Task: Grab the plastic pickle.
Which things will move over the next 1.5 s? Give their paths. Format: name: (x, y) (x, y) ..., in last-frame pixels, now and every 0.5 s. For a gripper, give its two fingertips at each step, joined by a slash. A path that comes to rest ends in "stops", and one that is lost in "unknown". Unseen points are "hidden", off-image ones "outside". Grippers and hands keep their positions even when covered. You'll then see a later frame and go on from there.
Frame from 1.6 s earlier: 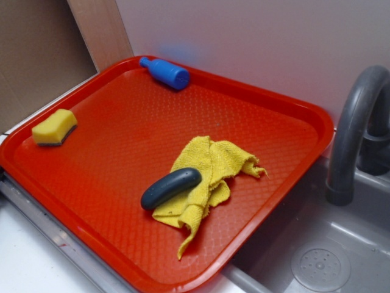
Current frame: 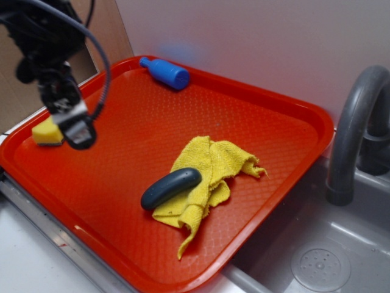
robot's right gripper: (80, 106)/(91, 136) (140, 162)/(152, 197) (161, 186)/(172, 219) (160, 183)/(172, 205)

